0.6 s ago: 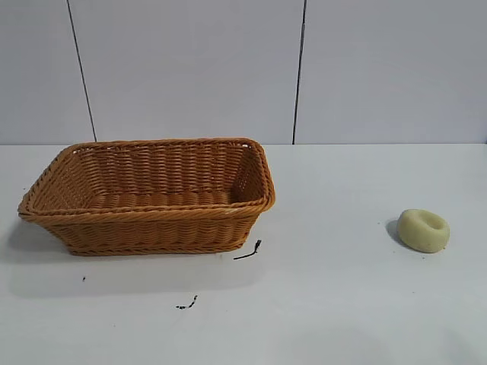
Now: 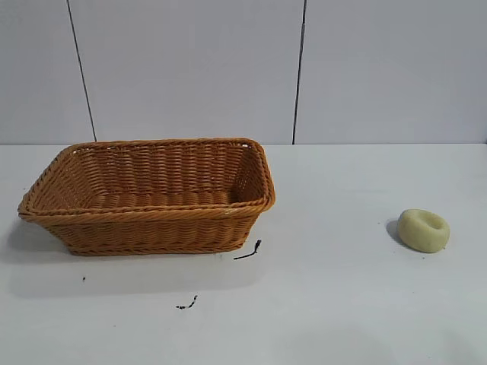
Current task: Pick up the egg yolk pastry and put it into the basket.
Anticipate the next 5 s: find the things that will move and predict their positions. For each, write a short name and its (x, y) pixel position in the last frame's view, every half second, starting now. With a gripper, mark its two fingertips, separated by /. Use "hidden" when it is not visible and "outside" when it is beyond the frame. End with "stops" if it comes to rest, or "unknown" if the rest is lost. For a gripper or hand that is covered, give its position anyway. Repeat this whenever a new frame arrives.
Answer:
pale yellow egg yolk pastry: (423, 230) (423, 230) (423, 230) (423, 230) (423, 230) (424, 229) (425, 227) (426, 214) (425, 155) (371, 78) (233, 89)
black robot gripper: outside outside outside (416, 174)/(484, 163) (392, 222)/(460, 218) (399, 232)/(446, 223) (412, 231)/(435, 216) (413, 219)/(436, 203) (413, 160)/(436, 144) (360, 83)/(384, 66) (224, 94)/(244, 77)

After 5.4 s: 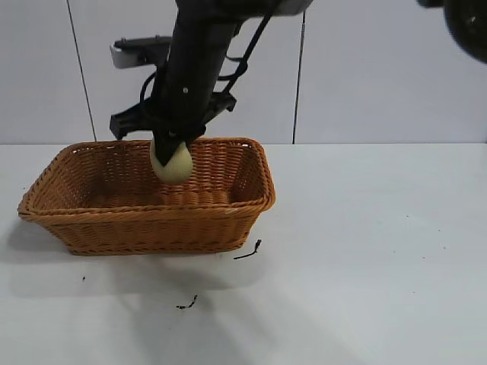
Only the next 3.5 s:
pale yellow egg yolk pastry: (171, 160) (170, 191) (169, 192) stops
black robot gripper: (164, 166)/(181, 149) (153, 189)/(183, 179) (222, 141)/(262, 134) (291, 93)/(342, 88) (353, 71)/(413, 68) (407, 78)/(476, 76) outside outside

